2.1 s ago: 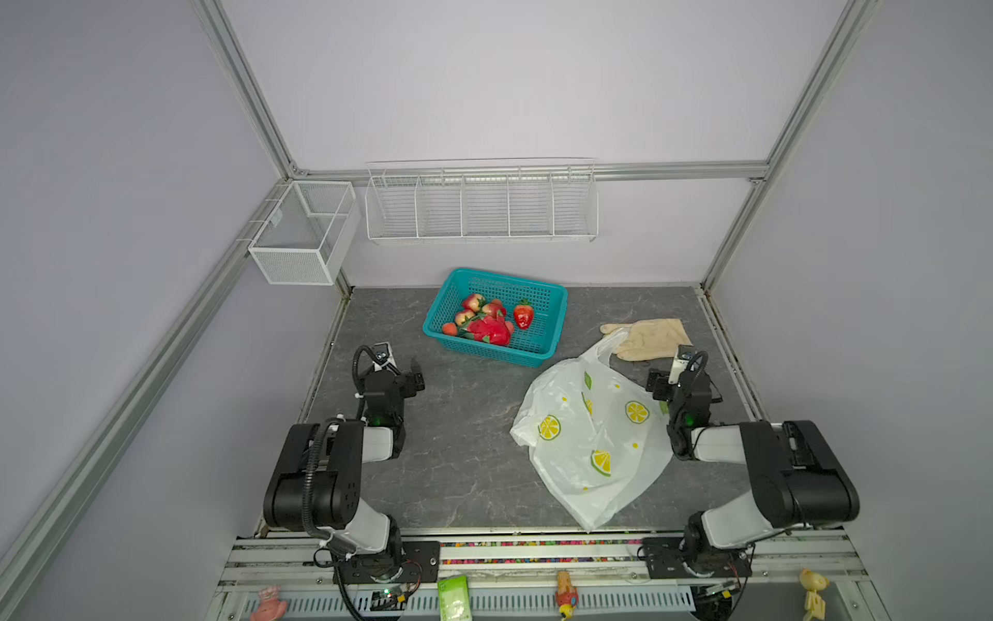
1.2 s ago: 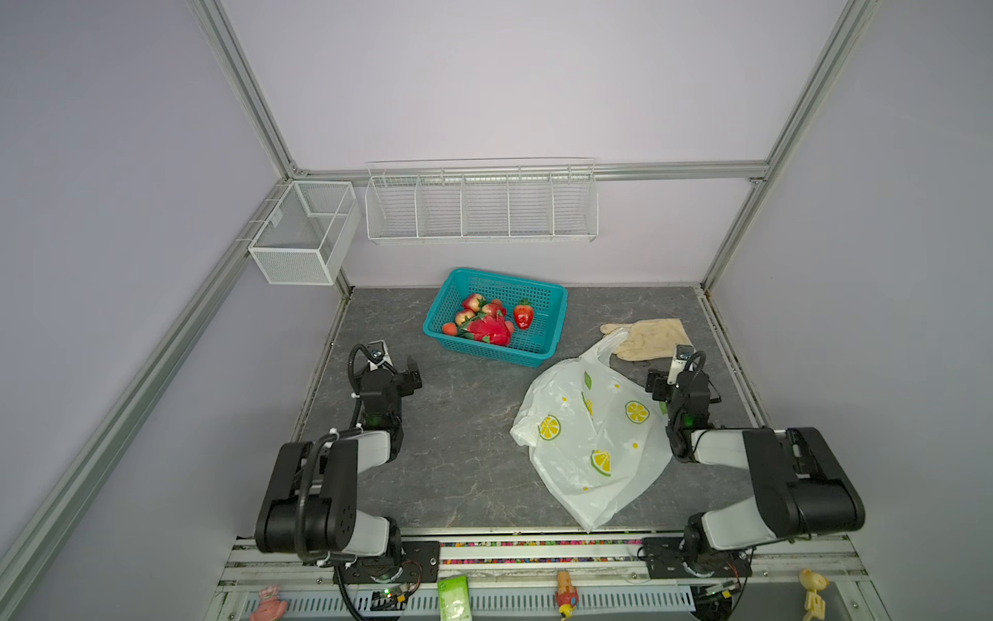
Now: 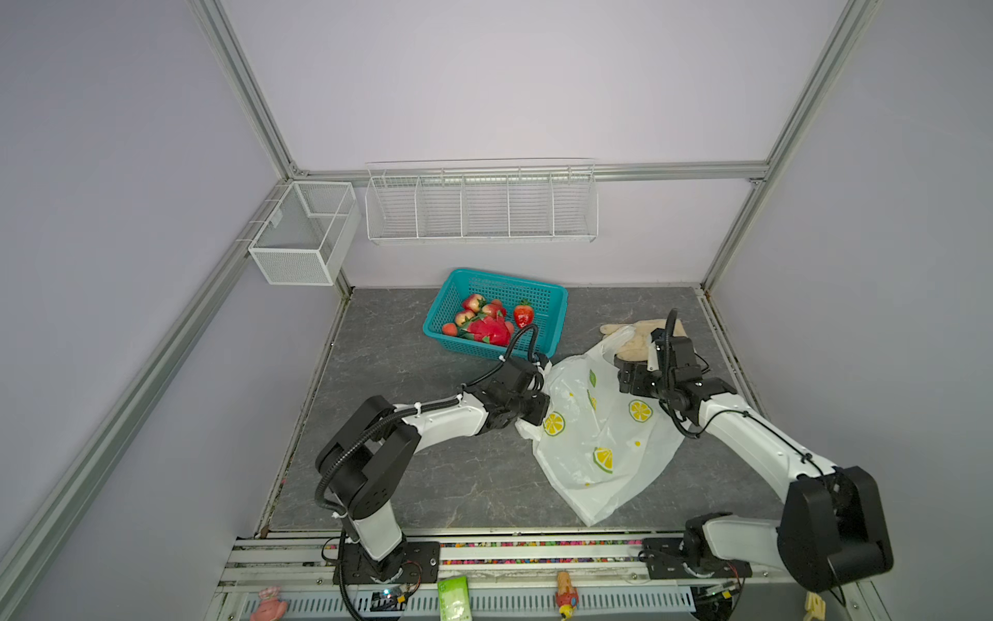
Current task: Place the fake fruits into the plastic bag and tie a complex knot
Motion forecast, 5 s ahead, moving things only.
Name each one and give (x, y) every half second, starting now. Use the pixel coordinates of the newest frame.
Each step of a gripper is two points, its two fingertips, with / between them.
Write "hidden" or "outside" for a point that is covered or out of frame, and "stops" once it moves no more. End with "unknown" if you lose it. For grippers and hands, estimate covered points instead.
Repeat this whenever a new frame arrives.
white plastic bag with lemon print: (600, 427) (583, 377) (605, 364) (631, 353) (656, 342) (629, 351) (597, 360) (593, 362) (593, 362) (620, 378) (626, 386)
left gripper: (541, 394)/(548, 407) (529, 368)/(541, 374) (527, 361)/(540, 366) (528, 355)/(541, 359) (529, 350)/(543, 351) (531, 322)/(540, 327) (532, 292)/(537, 301) (524, 290)/(552, 318) (546, 306)/(563, 337) (542, 334)/(552, 344) (548, 360)/(555, 365)
right gripper: (616, 359)/(621, 377) (613, 338)/(619, 349) (629, 334)/(634, 343) (649, 329)/(654, 338) (669, 325)/(674, 333) (624, 339)/(628, 348) (574, 356)/(577, 365) (576, 354)/(579, 365) (576, 354)/(579, 365) (596, 340)/(600, 351) (596, 344)/(600, 355)

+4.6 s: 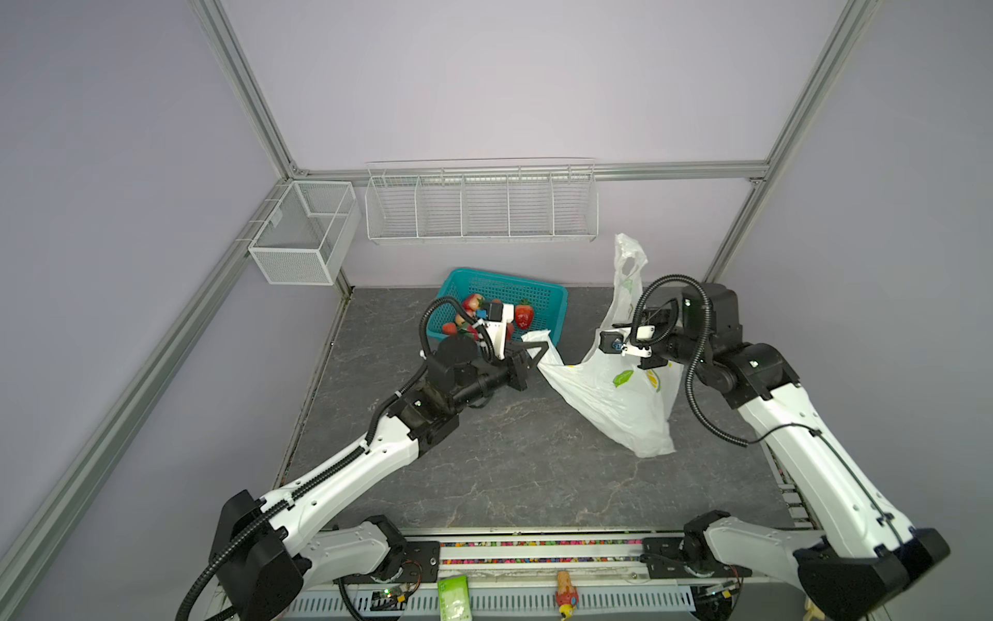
left gripper: (541, 342)/(549, 346) (550, 366)/(558, 371) (559, 391)/(566, 396) (565, 407)/(572, 413) (553, 403)/(569, 414) (549, 391)/(569, 409) (579, 373)/(586, 392) (566, 375)/(571, 388) (559, 381)/(565, 388) (568, 362)/(577, 368) (556, 348)/(565, 353)
right gripper: (602, 337)/(605, 348) (594, 347)/(598, 358) (585, 357)/(591, 368) (578, 368)/(585, 378) (598, 365)/(604, 374) (628, 349)/(631, 355) (620, 343)/(623, 350) (650, 331)/(652, 338) (650, 335)/(651, 342) (629, 346)/(631, 352) (629, 347)/(632, 353)

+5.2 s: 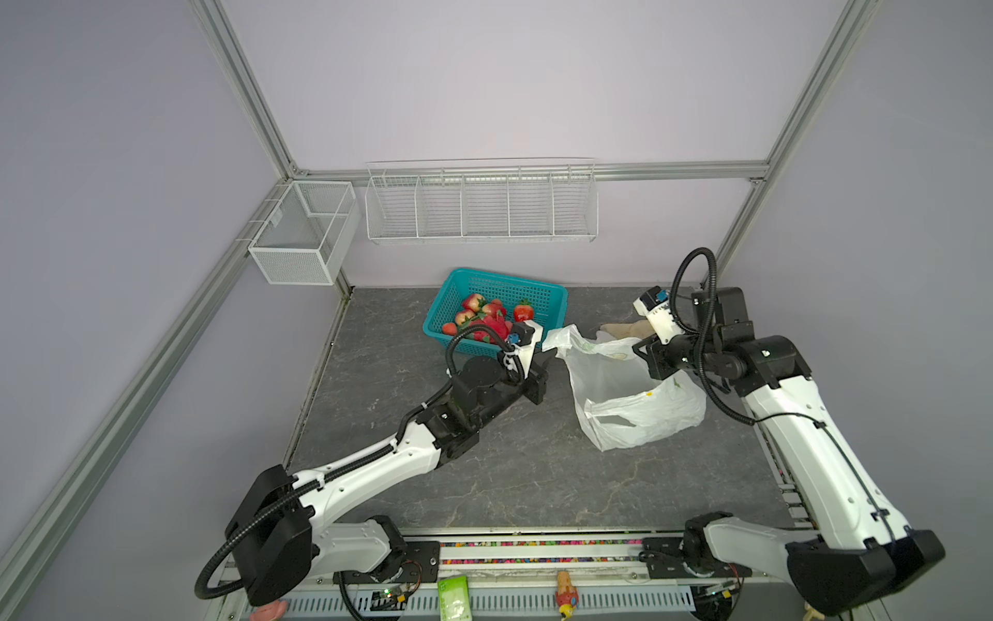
left gripper: (546, 346)/(555, 351) (534, 357)/(546, 362) (518, 367)/(533, 371) (502, 367)/(521, 373) (542, 389)/(569, 414) (573, 399)/(593, 417) (596, 404)/(610, 417) (600, 406)/(611, 414) (534, 353)/(546, 360) (498, 316)/(507, 329) (497, 307)/(500, 326)

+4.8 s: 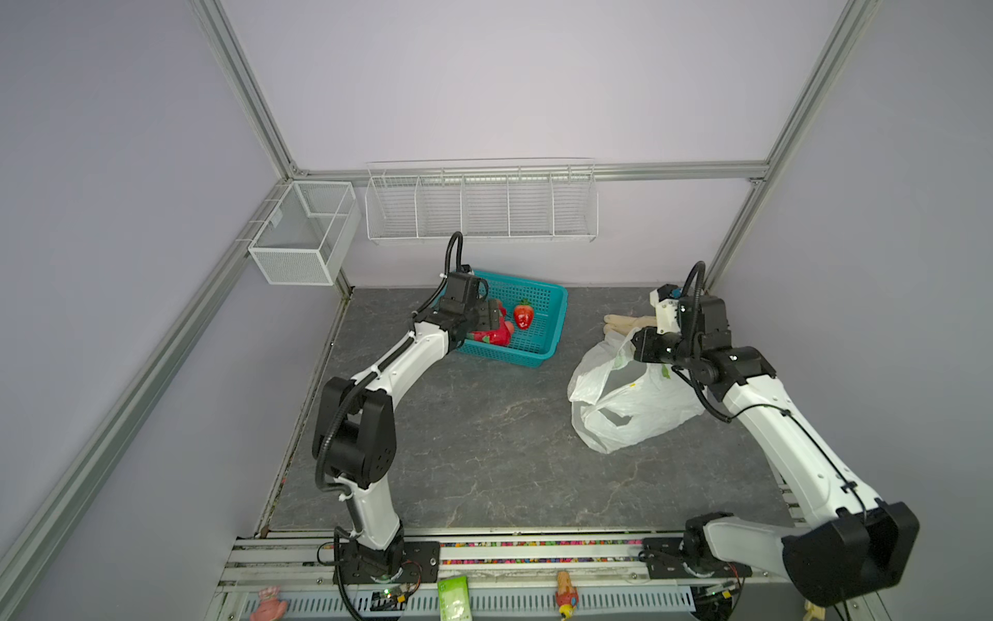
left gripper: (496, 306)/(500, 326) (498, 309)/(502, 327) (499, 311)/(504, 328) (498, 313)/(504, 328) (488, 307)/(492, 324) (491, 304)/(495, 319) (486, 307)/(491, 321) (482, 307)/(474, 328) (486, 312)/(470, 335) (491, 318)/(476, 339) (494, 321)/(481, 338)

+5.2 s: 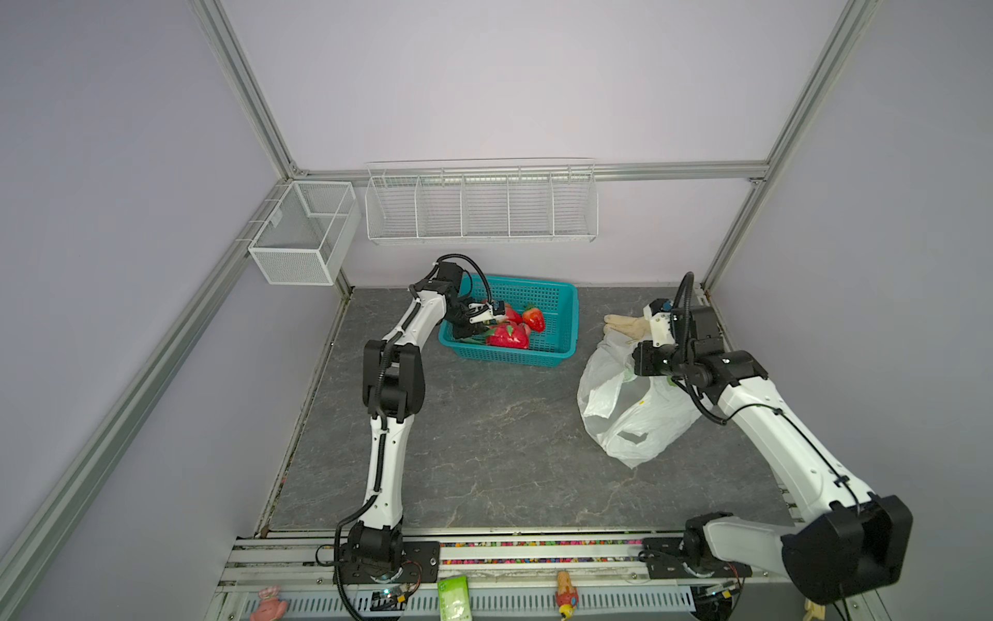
white plastic bag with lemon print: (635, 401) (635, 401) (635, 399) (632, 394) (624, 387) (623, 386) (619, 397) (613, 397) (608, 397) stops
red fake dragon fruit: (507, 335) (503, 338) (500, 322) (529, 358) (549, 436) (557, 415) (583, 395) (582, 403) (591, 393) stops
left gripper: (496, 321)/(484, 337) (498, 323)/(484, 338) (494, 306)/(480, 326) (523, 339)/(506, 368) (541, 415)/(526, 444) (557, 395)/(543, 426) (574, 382)/(564, 415) (581, 388)/(570, 423) (587, 385)/(582, 417) (577, 384)/(578, 415) (575, 386)/(582, 417)
right gripper: (631, 351)/(635, 357) (631, 351)/(635, 357) (631, 347)/(634, 353) (628, 339)/(631, 346) (622, 331)/(625, 337) (619, 333)/(622, 340) (611, 349)/(614, 356) (600, 352)/(603, 358) (596, 365)/(600, 371) (584, 368)/(587, 374) (592, 366)/(595, 372)

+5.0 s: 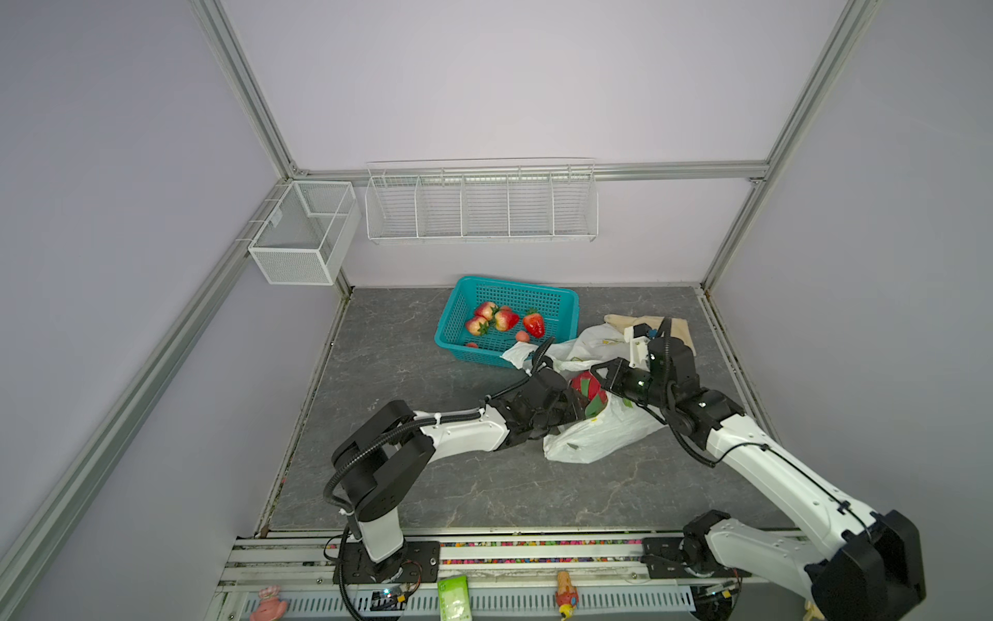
white plastic bag with lemon print: (602, 397) (604, 396) (605, 395) (618, 390) (635, 385) (626, 402) (621, 408) stops
red fake dragon fruit: (585, 394) (585, 399) (585, 397) (597, 397) (614, 408) (609, 415) stops
left gripper: (576, 385)/(583, 416) (562, 397)/(566, 430) (557, 396)/(563, 421) (565, 391)/(569, 419) (588, 383)/(594, 391) (526, 352)/(527, 368) (504, 321)/(502, 342) (515, 314)/(501, 334) (523, 315)/(503, 332) stops
right gripper: (591, 366)/(594, 373) (602, 363)/(605, 369) (604, 358)/(608, 365) (635, 338)/(638, 345) (673, 337)/(675, 345) (652, 338)/(655, 345) (641, 338)/(644, 344) stops

